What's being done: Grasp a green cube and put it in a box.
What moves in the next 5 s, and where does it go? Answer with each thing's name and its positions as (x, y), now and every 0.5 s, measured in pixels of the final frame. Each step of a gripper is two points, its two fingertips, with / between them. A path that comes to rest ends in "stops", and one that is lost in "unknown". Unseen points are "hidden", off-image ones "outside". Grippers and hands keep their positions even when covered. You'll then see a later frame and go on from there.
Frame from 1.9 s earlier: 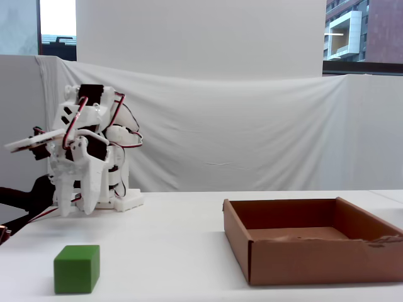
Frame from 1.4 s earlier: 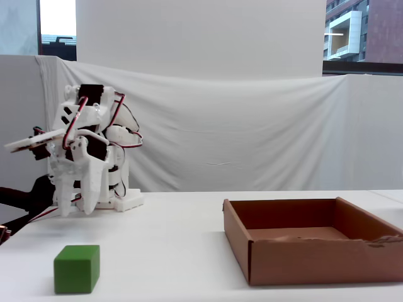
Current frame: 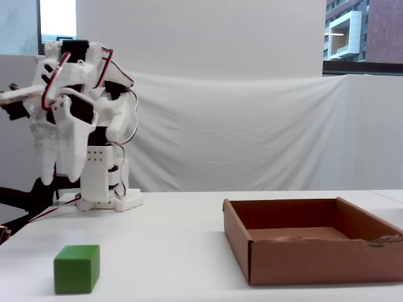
white robot gripper: (47, 184)/(73, 181) (38, 190)/(68, 189) (38, 198)/(77, 198) (28, 217)/(72, 217) (27, 223)/(74, 223) (37, 231)/(85, 231) (47, 241)/(96, 240) (49, 252)/(97, 252) (48, 263)/(94, 263) stops

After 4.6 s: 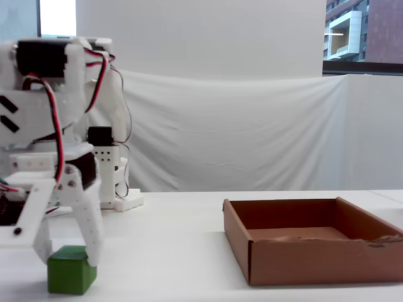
green cube: (72, 270) (73, 269) (88, 249) (121, 197) (166, 167) (208, 169) (245, 173) (250, 194) (252, 201) (253, 193) (258, 196)
white robot gripper: (48, 264)/(93, 265) (51, 263)/(94, 265) (67, 244)/(108, 245) (103, 194)/(142, 191) (150, 164)/(183, 160) (195, 166)/(223, 160) (235, 171)/(259, 164) (242, 197)/(266, 189) (246, 206)/(270, 197) (248, 197)/(272, 189) (253, 200)/(277, 192)

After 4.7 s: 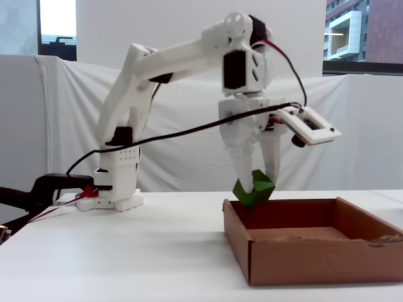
green cube: (254, 189) (261, 201) (260, 218) (260, 227) stops
white robot gripper: (249, 192)/(272, 185) (256, 205)/(280, 197) (255, 223)/(278, 216) (254, 228)/(278, 220) (240, 202)/(267, 196) (190, 173)/(223, 171) (125, 176)/(163, 172) (89, 201)/(123, 200) (79, 210)/(110, 209) (69, 217)/(98, 216) (63, 216)/(91, 215)

